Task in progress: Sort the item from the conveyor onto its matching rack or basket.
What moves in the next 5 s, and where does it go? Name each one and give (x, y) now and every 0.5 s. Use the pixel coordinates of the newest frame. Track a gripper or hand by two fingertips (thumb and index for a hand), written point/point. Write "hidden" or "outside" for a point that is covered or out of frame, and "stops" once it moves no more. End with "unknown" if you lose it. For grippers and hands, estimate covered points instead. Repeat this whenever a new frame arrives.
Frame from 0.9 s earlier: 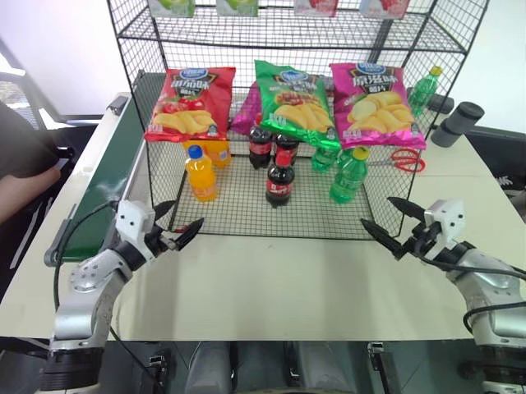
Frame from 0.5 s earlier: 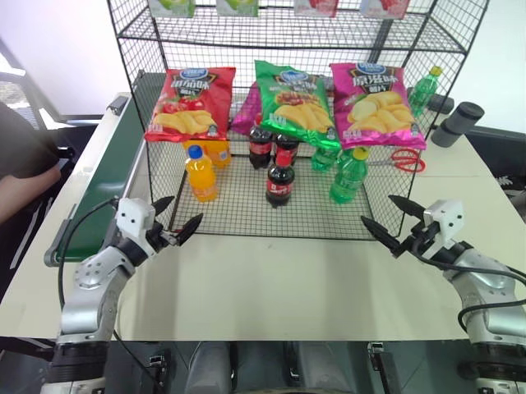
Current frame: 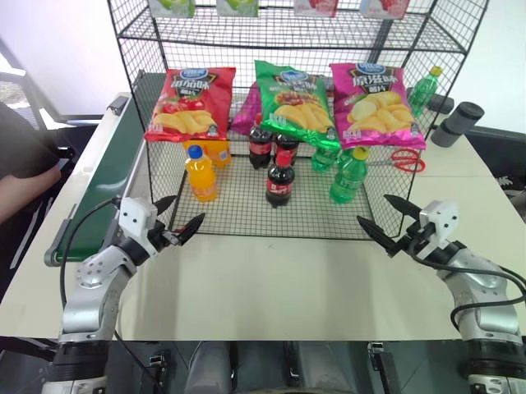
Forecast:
cola bottle with red cap: (280, 180) (280, 180) (280, 180) (280, 180) (245, 206) (18, 84) (113, 63) (134, 71) (129, 83) (123, 94) (113, 110)
left gripper: (177, 195)/(205, 213) (178, 192)/(206, 209) (180, 190)/(208, 208) (184, 191)/(212, 209) (188, 197)/(216, 214) (173, 204)/(202, 217) (173, 201)/(203, 215) (159, 201)/(190, 212) (116, 202)/(153, 205) (73, 202)/(115, 199) (64, 199)/(106, 194)
right gripper: (357, 216)/(384, 195) (343, 209)/(370, 187) (340, 206)/(367, 186) (341, 209)/(368, 190) (341, 215)/(368, 197) (331, 217)/(358, 196) (326, 216)/(352, 193) (320, 215)/(345, 192) (305, 216)/(329, 190) (290, 216)/(312, 189) (281, 219)/(302, 192)
human hand: outside (56, 166)/(63, 160) (197, 174)/(218, 169) (288, 164)/(310, 158) (230, 182)/(251, 168) (10, 43)/(33, 45) (93, 41)/(108, 31) (115, 39)/(131, 33) outside outside outside

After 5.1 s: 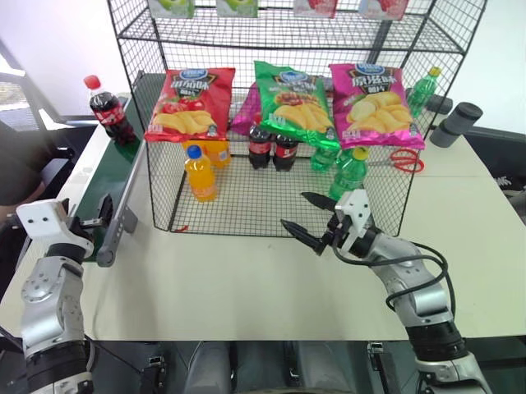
cola bottle with red cap: (111, 113) (101, 132) (89, 152) (74, 178) (71, 195) (132, 192) (252, 215) (276, 217) (281, 209) (288, 188) (281, 180)
left gripper: (67, 199)/(108, 194) (67, 202)/(109, 196) (68, 203)/(111, 198) (68, 203)/(106, 198) (77, 203)/(106, 199) (135, 199)/(161, 207) (254, 218)/(265, 245) (272, 218)/(284, 248) (261, 212)/(276, 245) (213, 217)/(236, 242) (207, 209)/(234, 231)
right gripper: (280, 219)/(301, 193) (281, 227)/(300, 199) (271, 228)/(291, 199) (267, 229)/(287, 199) (265, 230)/(284, 200) (265, 232)/(283, 201) (261, 240)/(275, 206) (260, 232)/(281, 205) (265, 222)/(285, 200) (274, 195)/(296, 181) (269, 186)/(295, 175)

